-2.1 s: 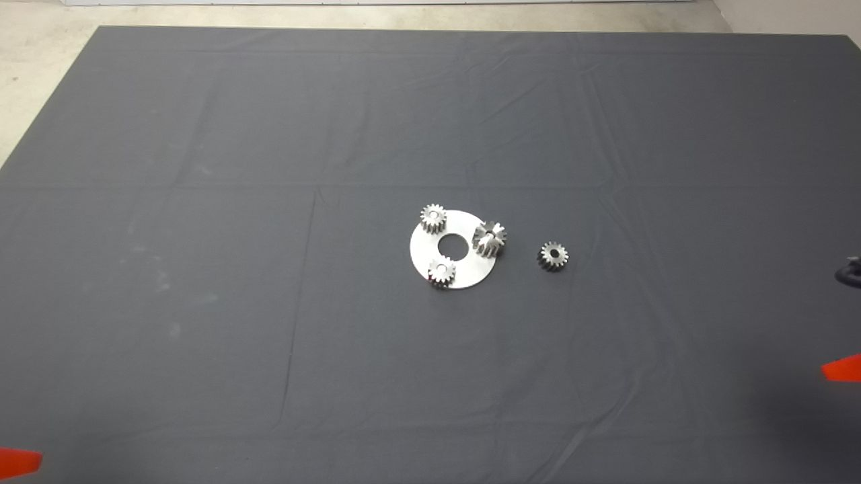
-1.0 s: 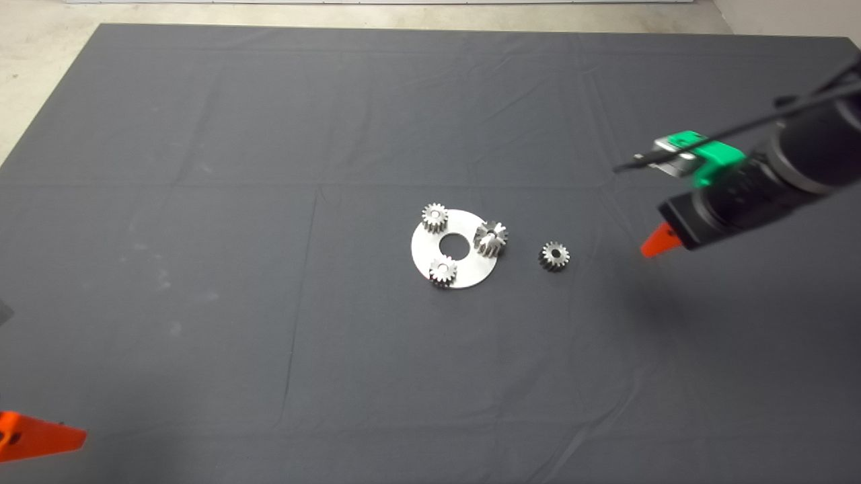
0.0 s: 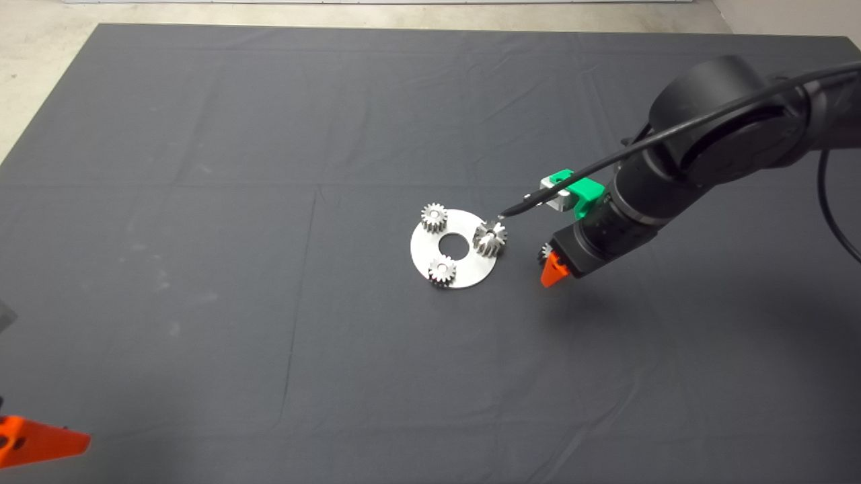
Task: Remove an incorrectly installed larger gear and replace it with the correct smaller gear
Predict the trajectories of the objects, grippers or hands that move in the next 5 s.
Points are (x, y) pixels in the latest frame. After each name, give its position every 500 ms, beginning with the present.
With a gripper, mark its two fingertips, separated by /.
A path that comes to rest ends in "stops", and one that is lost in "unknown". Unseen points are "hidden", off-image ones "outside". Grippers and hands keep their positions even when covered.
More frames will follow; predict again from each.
robot's right gripper: (552, 283)/(593, 262) (532, 280)/(580, 256) (522, 279)/(569, 257) (509, 260)/(556, 237) (474, 260)/(520, 232) (484, 256)/(530, 231) (497, 239)/(543, 219) (490, 246)/(536, 228) (484, 234)/(534, 217) (480, 232)/(530, 215) (475, 252)/(523, 235)

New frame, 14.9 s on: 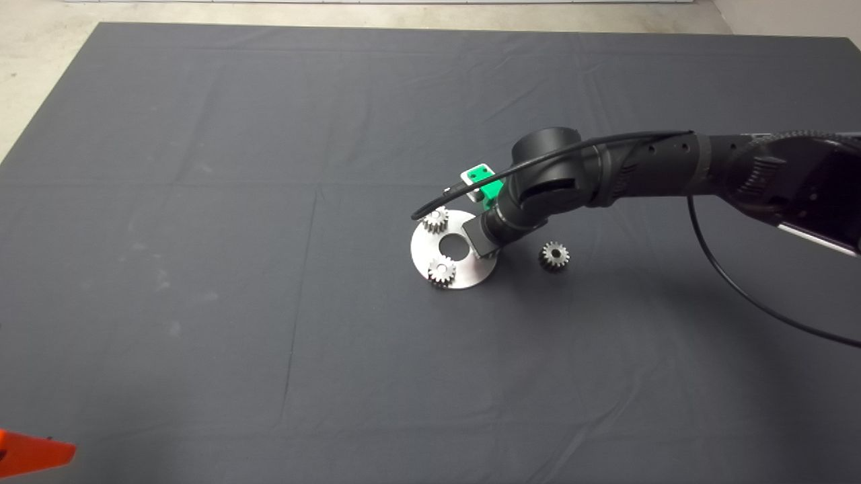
large metal gear: (490, 239) (490, 239) (489, 232) (489, 202) (503, 159) (589, 188) (622, 273) (624, 323) stops
robot's right gripper: (478, 248)/(501, 237) (479, 248)/(501, 237) (480, 247)/(502, 237) (483, 206)/(506, 196) (491, 163)/(518, 152) (571, 191)/(600, 184) (614, 280)/(641, 273) (614, 332)/(640, 325) (619, 333)/(645, 327) (620, 327)/(646, 321) (619, 326)/(647, 320)

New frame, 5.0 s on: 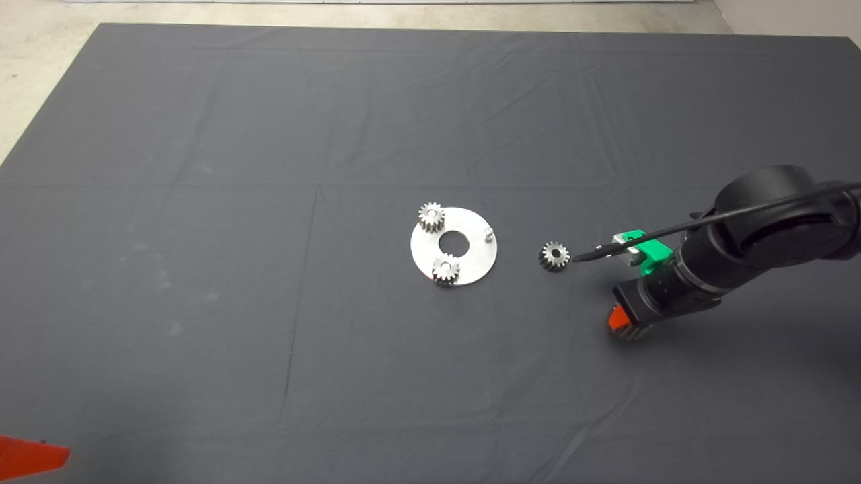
robot's left gripper: outside/(67, 451) outside/(67, 450) outside/(67, 450) outside/(65, 451) outside/(26, 476) outside outside stops
robot's right gripper: (619, 326)/(647, 320) (617, 324)/(650, 316) (614, 324)/(653, 315) (604, 316)/(652, 304) (620, 326)/(669, 312) (649, 325)/(705, 309) (641, 309)/(702, 290) (590, 308)/(644, 285) (560, 291)/(612, 271) (558, 278)/(609, 259) (543, 275)/(593, 255)

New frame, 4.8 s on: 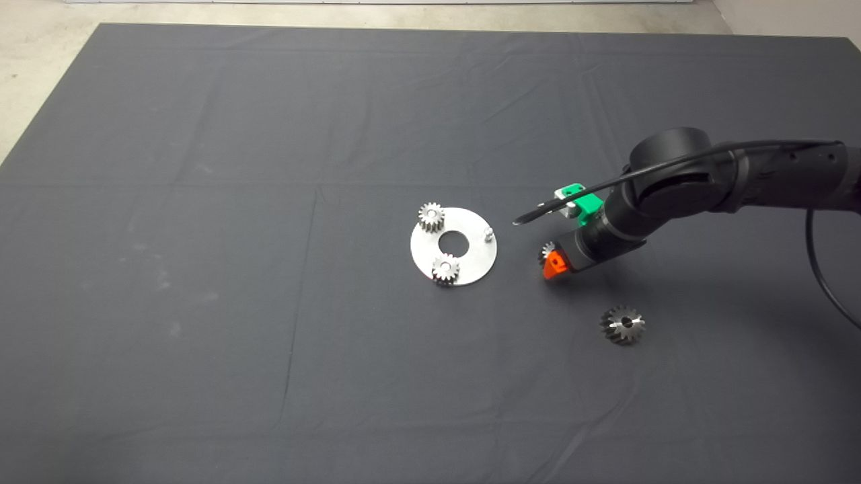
robot's right gripper: (551, 275)/(602, 256) (540, 274)/(590, 254) (537, 266)/(587, 245) (537, 258)/(586, 237) (536, 257)/(586, 236) (538, 255)/(588, 235) (537, 253)/(587, 234) (532, 252)/(583, 234) (532, 263)/(583, 247) stops

